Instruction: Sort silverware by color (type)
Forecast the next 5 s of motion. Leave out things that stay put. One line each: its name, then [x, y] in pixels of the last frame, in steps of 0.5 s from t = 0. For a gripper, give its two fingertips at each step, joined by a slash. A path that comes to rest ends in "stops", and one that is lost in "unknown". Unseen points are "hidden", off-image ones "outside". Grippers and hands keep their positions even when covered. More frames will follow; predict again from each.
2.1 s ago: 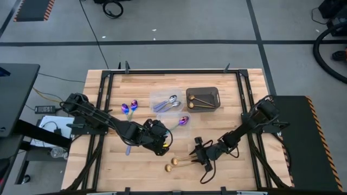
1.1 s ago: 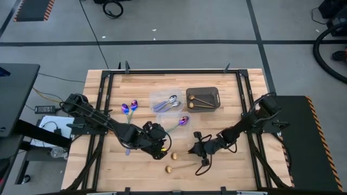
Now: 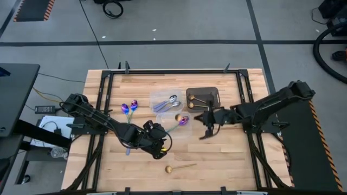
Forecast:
gold spoon: [188, 118] [196, 99] [200, 99] [201, 99] [200, 102] stops
robot's left gripper: [165, 137]/[166, 140] [164, 137]/[166, 140] [164, 137]/[166, 139] [165, 136]/[166, 139] [165, 136]/[166, 139] [163, 137]/[164, 139] [148, 129]/[150, 131] [147, 130]/[149, 132] [136, 129]/[139, 130] [133, 128]/[133, 128] [130, 126]/[130, 126]
robot's right gripper: [194, 119]/[194, 118] [201, 100]/[201, 100] [204, 98]/[204, 98] [205, 100]/[205, 100] [205, 102]/[206, 100] [200, 105]/[200, 103] [197, 119]/[197, 116] [201, 136]/[201, 133] [202, 146]/[201, 143] stops

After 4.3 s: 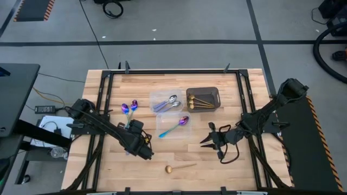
robot's left gripper: [136, 128]/[136, 128] [131, 127]/[131, 128] [130, 125]/[134, 125] [129, 122]/[134, 123] [127, 124]/[132, 124] [126, 123]/[131, 124] [124, 119]/[128, 120] [126, 118]/[131, 119] [123, 118]/[127, 119] [120, 120]/[125, 120] [123, 121]/[124, 121]

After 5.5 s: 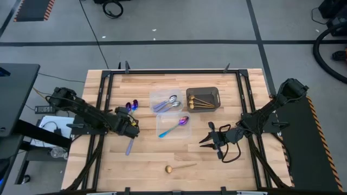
iridescent spoon: [126, 116] [135, 112] [153, 112] [165, 115] [172, 119] [174, 124] [174, 126] stops
robot's left gripper: [125, 118]/[126, 118] [137, 114]/[137, 114] [156, 114]/[156, 114] [170, 115]/[170, 116] [178, 123]/[178, 123] [175, 124]/[176, 125] [174, 126]/[175, 127] [173, 126]/[175, 129] [163, 131]/[165, 134] [148, 136]/[151, 139] [133, 138]/[136, 140]

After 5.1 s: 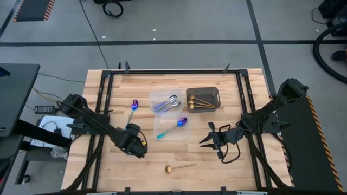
silver spoon with lavender handle: hidden hidden hidden hidden [131, 141] [131, 141] [131, 141] [131, 141] [132, 139] [138, 131] [144, 123]
robot's left gripper: [132, 138]/[136, 140] [132, 136]/[135, 138] [130, 140]/[134, 142] [130, 141]/[134, 142] [136, 146]/[139, 148] [123, 143]/[125, 144] [126, 142]/[130, 143] [128, 142]/[133, 144] [129, 145]/[131, 146] [130, 142]/[131, 143] [142, 129]/[143, 130]

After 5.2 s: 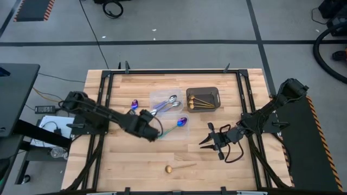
silver spoon with lavender handle: [146, 120] [156, 109] [166, 100] [165, 101] stops
robot's left gripper: [144, 123]/[145, 124] [155, 107]/[157, 108] [164, 99]/[165, 100] [163, 100]/[164, 102] [164, 101]/[165, 103] [164, 102]/[165, 104] [164, 103]/[165, 106] [165, 102]/[168, 106] [164, 101]/[166, 106] [158, 103]/[160, 108] [145, 111]/[148, 115]

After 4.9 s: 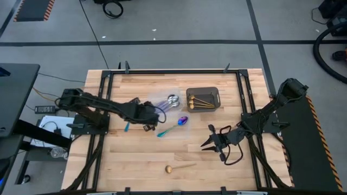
iridescent spoon: [131, 114] [131, 114] [131, 114] [133, 115] [136, 114] [145, 107] [158, 106] [167, 113] [171, 120] [172, 123] [173, 125]
robot's left gripper: [145, 110]/[148, 115] [136, 111]/[140, 115] [132, 112]/[136, 114] [133, 115]/[134, 116] [140, 116]/[141, 116] [143, 104]/[143, 104] [161, 104]/[162, 104] [171, 112]/[171, 112] [175, 118]/[175, 118] [176, 122]/[176, 122] [175, 123]/[176, 123]

